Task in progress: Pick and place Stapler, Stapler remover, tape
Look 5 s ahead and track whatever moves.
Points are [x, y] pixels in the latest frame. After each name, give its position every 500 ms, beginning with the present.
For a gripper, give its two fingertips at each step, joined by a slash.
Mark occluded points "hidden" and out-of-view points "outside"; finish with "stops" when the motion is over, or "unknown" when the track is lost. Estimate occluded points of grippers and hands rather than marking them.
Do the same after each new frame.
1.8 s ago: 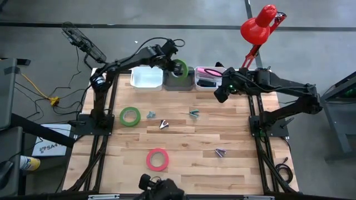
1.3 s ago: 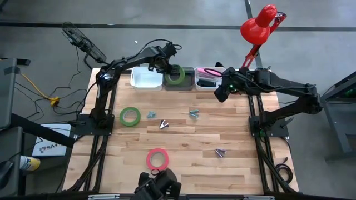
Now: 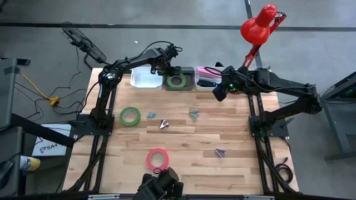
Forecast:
green tape roll: [130, 116] [130, 116] [130, 116] [130, 116] [130, 116] [130, 116] [130, 116] [130, 117] [131, 118] [148, 103] [168, 86]
robot's left gripper: [167, 76]/[172, 76] [169, 69]/[174, 70] [160, 68]/[165, 71] [156, 70]/[162, 74] [138, 88]/[144, 92] [133, 109]/[139, 112] [132, 116]/[140, 121] [133, 120]/[140, 124] [136, 122]/[138, 123] [153, 109]/[154, 112] [167, 88]/[168, 91]

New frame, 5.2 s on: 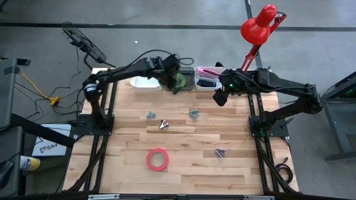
robot's left gripper: [173, 82]/[175, 84] [184, 79]/[186, 80] [180, 77]/[182, 77] [179, 78]/[181, 79] [179, 78]/[183, 80] [179, 80]/[183, 81] [163, 76]/[167, 79] [155, 85]/[159, 90] [141, 118]/[146, 122] [148, 137]/[153, 143] [147, 144]/[154, 152]
robot's right gripper: [215, 91]/[222, 84] [215, 90]/[222, 83] [215, 90]/[222, 83] [215, 90]/[222, 83] [215, 90]/[222, 83] [215, 90]/[222, 83] [215, 91]/[222, 84] [216, 93]/[222, 86] [216, 94]/[222, 87] [216, 96]/[222, 88] [216, 103]/[222, 96]

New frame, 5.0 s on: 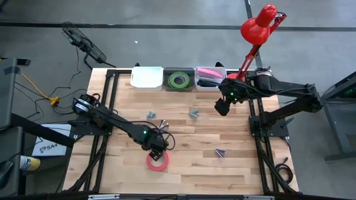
red tape roll: [157, 159] [157, 159] [156, 159] [162, 148] [167, 136] [173, 123] [176, 100] [180, 78] [182, 73] [179, 74] [178, 76]
robot's left gripper: [147, 144]/[154, 152] [148, 149]/[154, 156] [150, 152]/[152, 154] [152, 152]/[154, 155] [156, 141]/[158, 143] [169, 113]/[171, 114] [168, 83]/[170, 84] [172, 74]/[174, 74] [174, 73]/[176, 73] [170, 73]/[172, 73] [169, 74]/[172, 74]
robot's right gripper: [216, 103]/[222, 96] [217, 113]/[223, 105] [217, 116]/[223, 108] [217, 117]/[223, 109] [217, 117]/[223, 109] [217, 111]/[223, 103] [217, 101]/[224, 93] [219, 93]/[226, 86] stops

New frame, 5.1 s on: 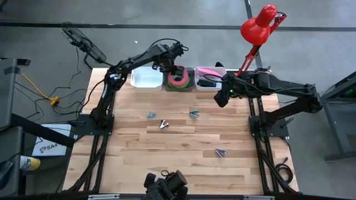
purple staple remover: [220, 152] [220, 152] [220, 152] [220, 152] [220, 152] [220, 152] [220, 152] [220, 152] [220, 152] [219, 152] [203, 140]
robot's left gripper: [169, 73]/[172, 74] [168, 72]/[174, 74] [165, 69]/[170, 72] [165, 76]/[170, 82] [152, 95]/[157, 101] [142, 118]/[145, 123] [141, 123]/[143, 129] [141, 124]/[143, 130] [141, 124]/[143, 130] [141, 124]/[143, 130] [150, 117]/[152, 124]
robot's right gripper: [219, 92]/[226, 85] [218, 93]/[226, 86] [219, 98]/[225, 91] [220, 104]/[226, 96] [220, 113]/[225, 105] [223, 140]/[226, 131] [221, 155]/[224, 147] [220, 158]/[223, 150] [222, 158]/[223, 150] [222, 154]/[223, 151] [203, 146]/[204, 143]

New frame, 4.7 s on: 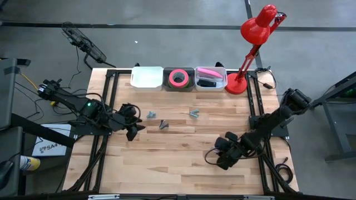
purple staple remover: [219, 152] [192, 132] [182, 125] [177, 121] [173, 118] [173, 116] [172, 110] [166, 98] hidden hidden hidden
robot's left gripper: [143, 121]/[145, 127] [157, 116]/[159, 124] [167, 116]/[168, 126] [172, 110]/[173, 119] [172, 112]/[173, 119] [172, 114]/[172, 118] [172, 109]/[173, 113] [166, 89]/[167, 91] [152, 76]/[154, 78] [146, 76]/[148, 76] [145, 81]/[148, 82]
robot's right gripper: [217, 153]/[218, 151] [192, 137]/[193, 134] [179, 123]/[180, 119] [174, 122]/[175, 119] [173, 121]/[173, 117] [173, 121]/[173, 118] [174, 124]/[175, 112] [190, 113]/[194, 102] [199, 104]/[205, 94] [206, 101]/[212, 93] [215, 101]/[222, 93]

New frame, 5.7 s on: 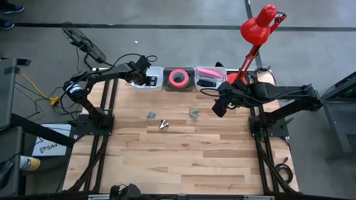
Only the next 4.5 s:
light blue staple remover: [151, 115] [151, 115] [151, 115] [151, 115] [151, 115] [151, 115] [152, 115] [153, 114] [155, 110] [156, 108]
robot's left gripper: [145, 82]/[149, 83] [145, 80]/[151, 82] [144, 97]/[148, 101] [146, 105]/[148, 113] [148, 111]/[151, 119] [149, 112]/[151, 119] [150, 114]/[151, 117] [151, 115]/[151, 116] [152, 113]/[153, 114] [154, 103]/[155, 104]

